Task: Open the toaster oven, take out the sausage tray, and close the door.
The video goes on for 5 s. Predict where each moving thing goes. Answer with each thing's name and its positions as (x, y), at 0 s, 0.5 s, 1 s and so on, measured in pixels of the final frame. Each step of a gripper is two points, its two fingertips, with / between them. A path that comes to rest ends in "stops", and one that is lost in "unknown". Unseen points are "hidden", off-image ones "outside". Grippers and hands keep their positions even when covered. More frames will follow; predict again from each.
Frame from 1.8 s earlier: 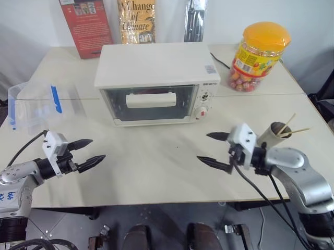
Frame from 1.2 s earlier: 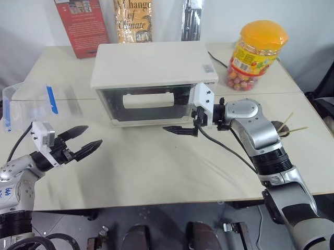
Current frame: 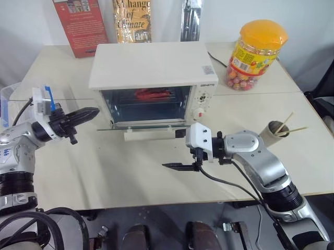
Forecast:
glass oven door with white handle: (147, 127) (150, 125) (153, 135) (152, 143) (149, 147) stops
metal baking tray: (146, 90) (148, 90) (150, 90) (150, 90) (147, 90) (142, 91) (143, 91) (143, 94) (143, 102) (144, 111) (144, 124)
shorter red sausage: (147, 91) (149, 91) (151, 90) (150, 90) (147, 91) (142, 91) (143, 91) (143, 92) (143, 99) (144, 108) (144, 120)
longer red sausage: (153, 95) (155, 96) (157, 95) (157, 95) (153, 96) (149, 96) (149, 96) (150, 99) (150, 107) (151, 117) (152, 129)
left gripper: (98, 108)/(100, 110) (115, 113)/(117, 115) (127, 126)/(129, 128) (129, 129)/(131, 131) (115, 125)/(122, 131) (93, 118)/(109, 130) (95, 114)/(112, 125) (100, 106)/(115, 117) (103, 102)/(118, 112) (104, 104)/(118, 114) (97, 118)/(110, 126)
right gripper: (166, 135)/(162, 165) (176, 143)/(172, 169) (201, 151)/(198, 177) (185, 134)/(177, 152) (163, 113)/(156, 124) (154, 100)/(152, 110) (152, 100)/(151, 106) (152, 106)/(152, 109) (153, 114)/(154, 117) (155, 122)/(156, 125) (156, 135)/(158, 138)

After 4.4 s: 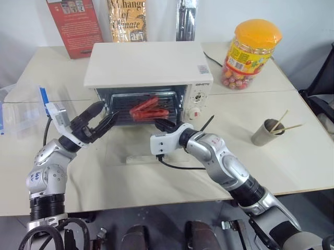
glass oven door with white handle: (147, 146) (148, 146) (149, 145) (150, 145) (150, 145) (151, 145) (151, 145) (151, 145) (151, 145) stops
metal baking tray: (144, 109) (144, 121) (145, 133) (143, 140) (142, 143) (144, 145) (145, 148) (146, 149) (141, 149) (115, 154) (78, 160)
shorter red sausage: (144, 105) (144, 117) (145, 129) (142, 134) (142, 137) (143, 139) (146, 143) (152, 148) (151, 149) (130, 149) (97, 151)
longer red sausage: (151, 114) (152, 127) (153, 139) (153, 145) (153, 148) (154, 149) (156, 152) (159, 157) (158, 156) (139, 153) (106, 151)
left gripper: (105, 101)/(119, 111) (99, 115)/(112, 123) (92, 129)/(104, 135) (109, 143)/(115, 142) (118, 145)/(121, 142) (121, 148)/(124, 144) (123, 149)/(126, 146) (124, 150)/(127, 146) (120, 152)/(122, 149) (98, 162)/(99, 158) (64, 174)/(64, 171)
right gripper: (154, 119)/(156, 123) (156, 132)/(158, 136) (158, 145)/(160, 148) (159, 150)/(161, 154) (159, 152)/(162, 156) (160, 153)/(162, 159) (160, 154)/(161, 165) (165, 151)/(167, 172) (185, 146)/(186, 176) (203, 147)/(202, 174) (200, 152)/(199, 169)

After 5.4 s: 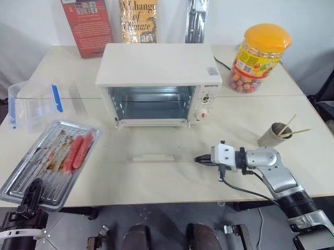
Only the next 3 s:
glass oven door with white handle: (153, 144) (151, 135) (151, 105) stops
metal baking tray: (52, 164) (47, 166) (81, 170) (134, 161) (149, 158) (160, 159) (164, 159)
shorter red sausage: (73, 154) (68, 156) (100, 161) (150, 161) (163, 162) (172, 166) (176, 168)
longer red sausage: (82, 151) (77, 152) (110, 158) (161, 164) (173, 166) (181, 172) (183, 174)
left gripper: (40, 182)/(39, 178) (36, 186)/(35, 182) (67, 183)/(67, 179) (114, 164)/(117, 161) (124, 158)/(129, 152) (129, 154)/(136, 145) (124, 149)/(130, 141)
right gripper: (195, 158)/(195, 160) (182, 144)/(182, 146) (180, 112)/(183, 117) (194, 136)/(195, 152) (206, 139)/(207, 163) (218, 141)/(217, 166) (223, 142)/(222, 168)

